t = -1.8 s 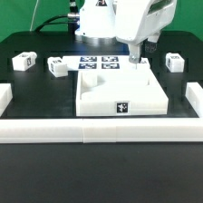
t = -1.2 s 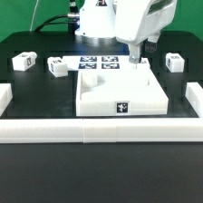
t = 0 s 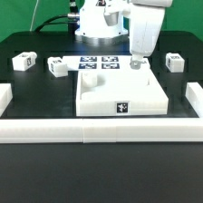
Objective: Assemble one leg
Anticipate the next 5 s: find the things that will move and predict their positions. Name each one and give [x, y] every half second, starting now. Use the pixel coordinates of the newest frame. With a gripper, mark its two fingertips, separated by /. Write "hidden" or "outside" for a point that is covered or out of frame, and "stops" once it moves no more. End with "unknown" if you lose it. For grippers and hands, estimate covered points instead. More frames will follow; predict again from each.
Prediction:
white square tabletop: [120, 92] [120, 92] [120, 92] [120, 92] [119, 93] [119, 94] [135, 97] [152, 102] [154, 103] [155, 105] [155, 105]
gripper: [136, 66]/[134, 53] [120, 72]/[118, 61] [120, 79]/[118, 68] [121, 84]/[118, 75] [120, 80]/[120, 79] [120, 80]/[120, 79] [133, 83]/[133, 82] [148, 86]/[147, 85] [151, 89]/[151, 88] [151, 91]/[150, 87] [153, 96]/[148, 83]

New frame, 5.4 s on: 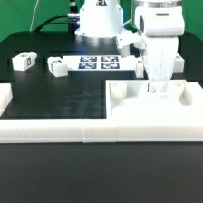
gripper: [153, 90]/[148, 77] [154, 61]/[151, 52] [148, 62]/[157, 53] [151, 59]/[176, 54] [155, 58]/[183, 54] [163, 56]/[189, 52] [161, 55]/[186, 52] [159, 55]/[183, 54] [160, 57]/[184, 57] [160, 61]/[184, 60] [167, 61]/[177, 61]

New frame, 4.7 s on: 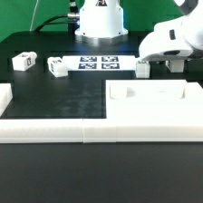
white tagged table leg: [175, 62] [174, 63] [174, 50] [178, 40] [184, 32] [186, 30] [187, 29] [193, 35] [193, 48] [194, 65] [196, 79]
gripper: [163, 62]/[181, 60] [167, 61]/[177, 61] [167, 53]/[178, 52] [169, 36]/[181, 35] [175, 32]/[187, 31] [174, 31]/[186, 29] [179, 26]/[193, 24] [180, 42]/[195, 40] [180, 46]/[195, 44] [185, 66]/[201, 63] [188, 79]/outside

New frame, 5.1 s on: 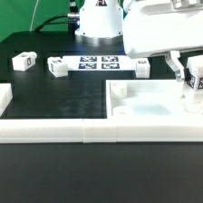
white tagged table leg: [196, 82] [195, 88] [195, 88] [195, 88] [195, 88] [195, 88] [195, 88] [195, 88] [195, 88] stops
gripper: [188, 79]/outside [186, 86]/[201, 83] [186, 87]/outside [177, 89]/outside [181, 71]/outside [181, 72]/outside [174, 72]/outside [174, 77]/outside [180, 77]/outside [187, 76]/outside [189, 73]/outside

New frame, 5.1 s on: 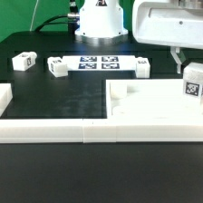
gripper: [190, 73]/outside [192, 72]/outside [178, 75]/outside [177, 80]/outside [179, 84]/outside [188, 82]/outside [187, 80]/outside [190, 78]/outside [192, 78]/outside [184, 74]/outside [181, 80]/outside

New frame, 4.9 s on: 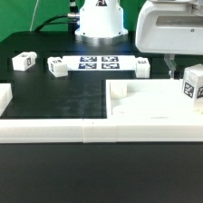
gripper: [181, 79]/outside [180, 85]/outside [186, 86]/outside [191, 84]/outside [186, 82]/outside [185, 81]/[201, 85] [181, 78]/outside [172, 84]/outside [176, 87]/outside [185, 86]/outside [187, 86]/outside

